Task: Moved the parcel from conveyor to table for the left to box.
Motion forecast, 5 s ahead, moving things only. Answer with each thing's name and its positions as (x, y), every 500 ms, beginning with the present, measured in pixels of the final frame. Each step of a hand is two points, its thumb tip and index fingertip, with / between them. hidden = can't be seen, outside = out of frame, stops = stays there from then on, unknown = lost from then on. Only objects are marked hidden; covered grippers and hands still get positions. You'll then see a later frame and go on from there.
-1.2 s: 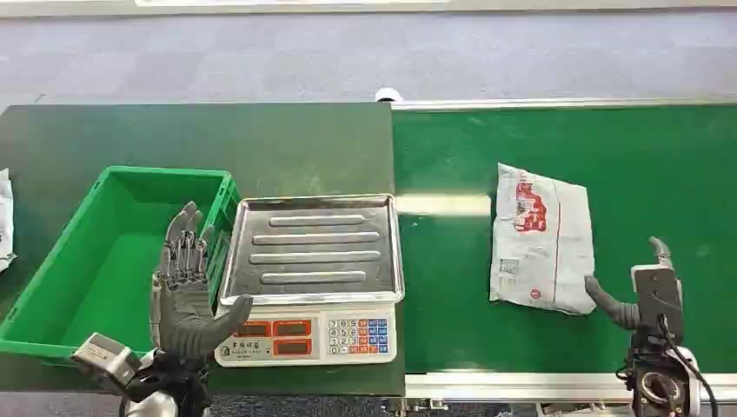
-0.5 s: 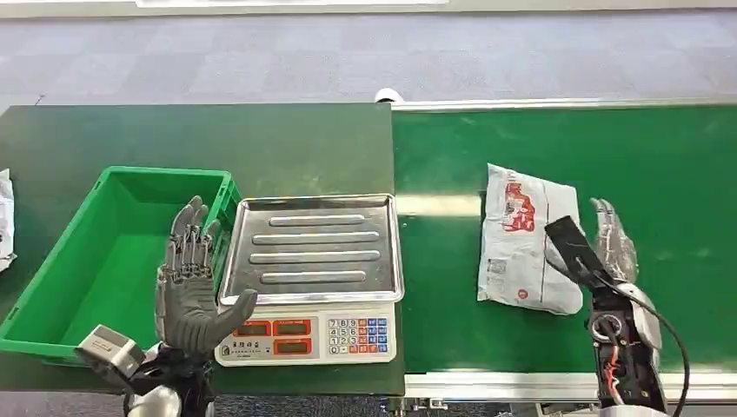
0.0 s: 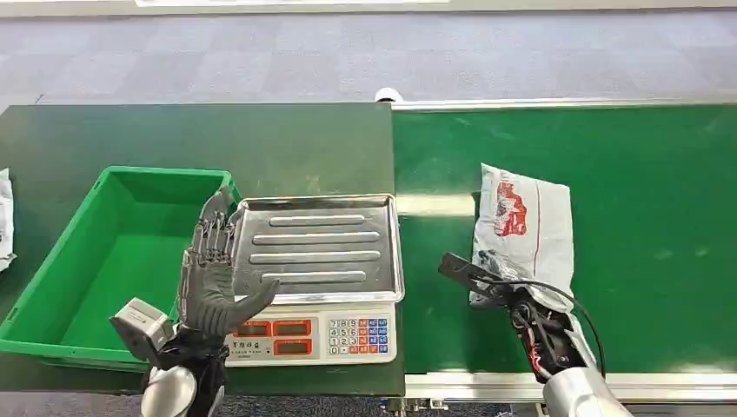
white parcel with red print: (523, 240) (516, 247) (506, 237) (496, 227) (457, 227) (418, 226) (379, 226) (374, 222) (349, 244) stops
left robot hand: (275, 281)/(242, 210) (276, 275)/(240, 211) (277, 280)/(241, 211) (278, 285)/(243, 211) (271, 275)/(235, 204) (265, 265)/(226, 198) (259, 256)/(218, 191) (263, 256)/(220, 192) (258, 250)/(220, 188) (299, 260)/(267, 189) (340, 269)/(315, 191)
right robot hand: (479, 274)/(485, 251) (484, 273)/(489, 257) (482, 232)/(484, 218) (480, 191)/(479, 179) (425, 192)/(423, 177) (369, 193)/(367, 176) (313, 194)/(311, 175) (295, 203)/(296, 184) (264, 249)/(256, 183) (325, 244)/(347, 172) (386, 239)/(439, 160)

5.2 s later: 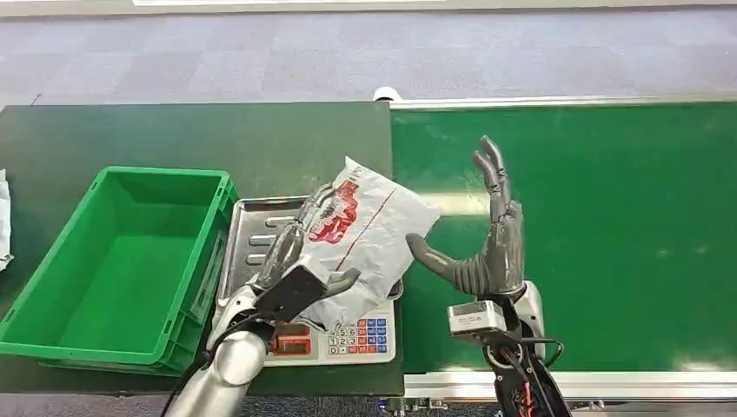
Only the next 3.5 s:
white parcel with red print: (349, 244) (349, 244) (348, 246) (337, 242) (237, 208) (174, 204) (137, 225) (158, 268)
left robot hand: (356, 273)/(334, 191) (372, 261)/(364, 214) (377, 252)/(378, 231) (343, 238)/(339, 222) (225, 215)/(211, 198) (177, 200)/(166, 183) (143, 207)/(127, 187) (179, 199)/(86, 182)
right robot hand: (410, 237)/(476, 155) (385, 251)/(440, 166) (367, 261)/(413, 173) (355, 274)/(398, 182) (366, 273)/(409, 184) stops

